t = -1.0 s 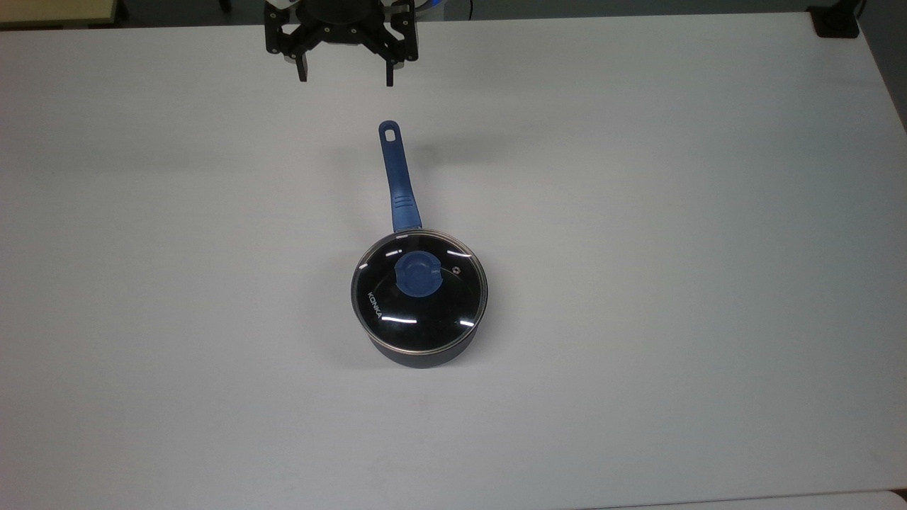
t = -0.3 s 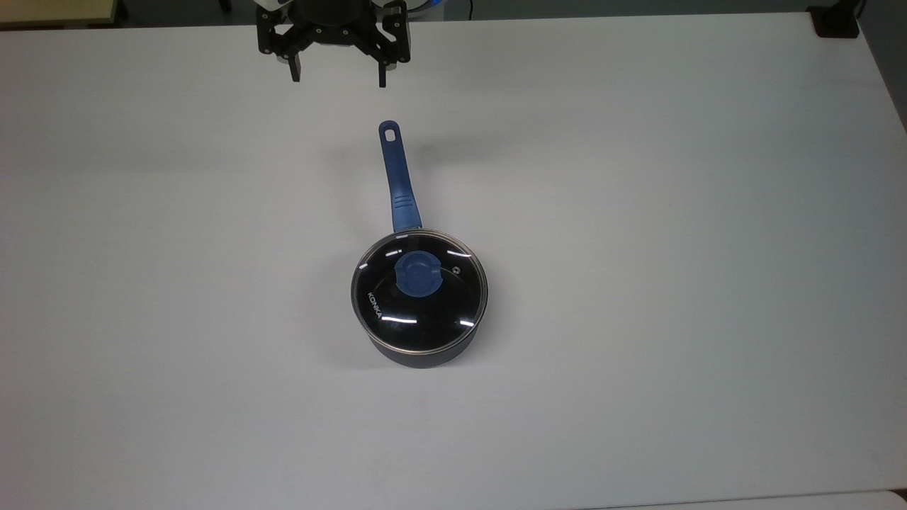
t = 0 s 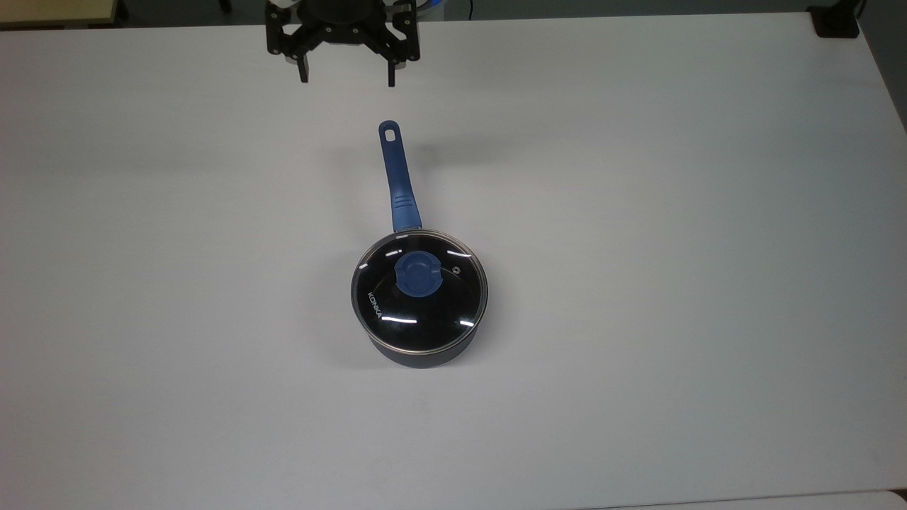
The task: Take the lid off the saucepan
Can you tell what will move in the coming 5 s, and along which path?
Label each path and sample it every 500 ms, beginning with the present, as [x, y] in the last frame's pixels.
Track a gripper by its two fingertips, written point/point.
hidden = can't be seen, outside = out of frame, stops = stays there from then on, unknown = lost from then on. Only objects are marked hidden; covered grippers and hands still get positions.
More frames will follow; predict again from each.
glass lid with blue knob: [419, 289] [419, 289] [419, 289] [419, 289] [419, 289] [419, 289] [419, 289] [417, 287] [404, 263] [342, 231] [268, 168]
black two-finger gripper: [305, 81]/[391, 85] [357, 165]/[442, 159] [381, 247]/[462, 241] [387, 269]/[464, 266] [384, 283]/[462, 279] [389, 286]/[453, 283] [392, 286]/[447, 285] [392, 283]/[442, 282] [378, 257]/[431, 256] [312, 225]/[367, 225] [240, 161]/[290, 161]

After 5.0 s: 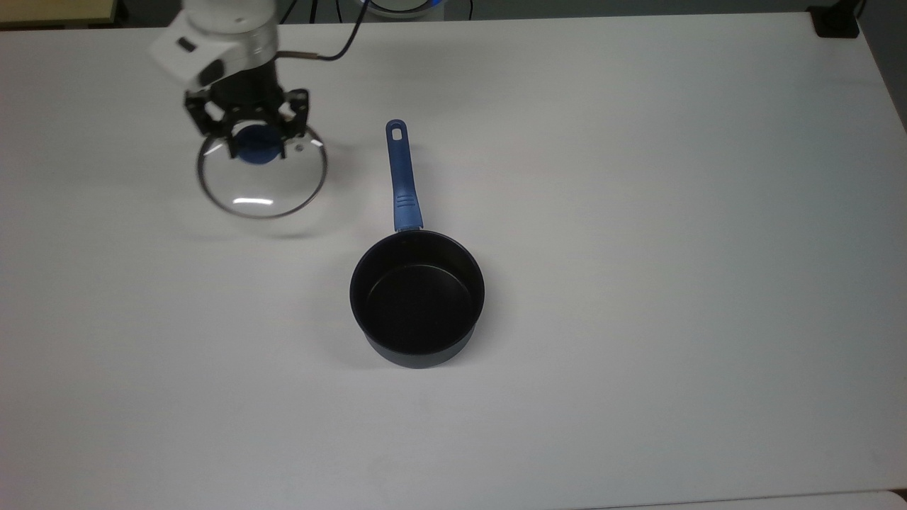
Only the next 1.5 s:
glass lid with blue knob: [262, 163] [304, 158] [320, 184] [320, 184]
black two-finger gripper: [234, 156]/[283, 156] [280, 152]/[326, 151] [296, 181]/[340, 178] [258, 146]/[326, 147]

